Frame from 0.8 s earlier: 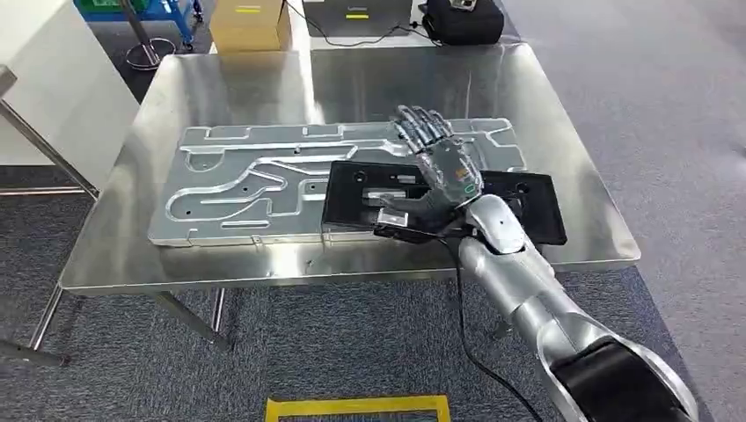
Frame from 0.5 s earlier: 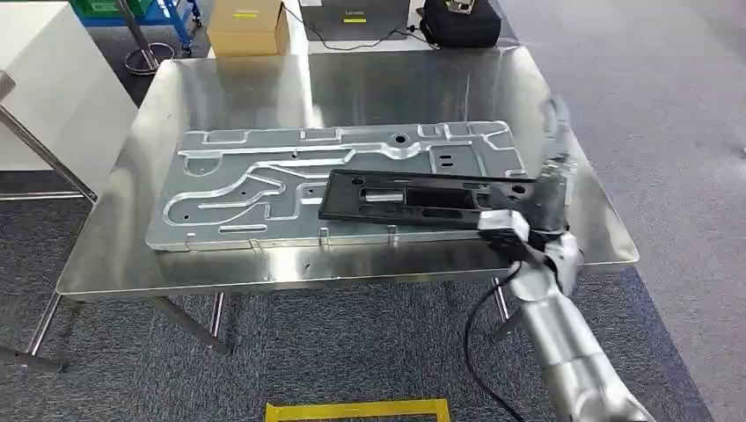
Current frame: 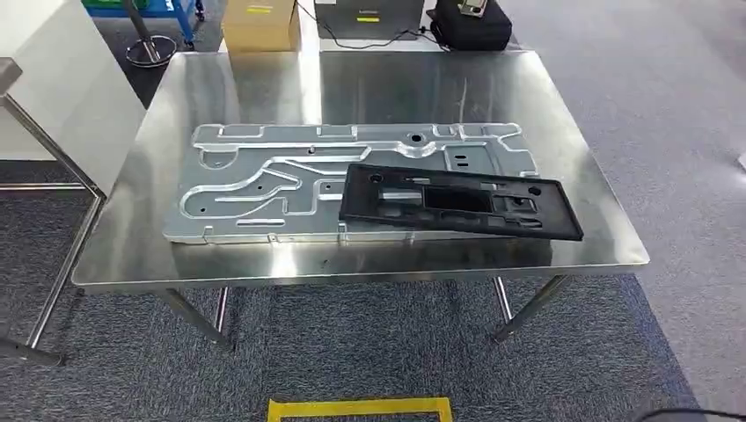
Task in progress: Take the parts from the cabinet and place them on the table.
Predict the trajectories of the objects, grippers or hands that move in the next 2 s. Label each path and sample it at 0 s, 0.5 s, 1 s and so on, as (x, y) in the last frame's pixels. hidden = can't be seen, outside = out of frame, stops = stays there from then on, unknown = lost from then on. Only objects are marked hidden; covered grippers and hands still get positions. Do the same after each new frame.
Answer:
black plastic panel: (459, 202) (430, 183) (425, 157) (421, 130) (416, 104)

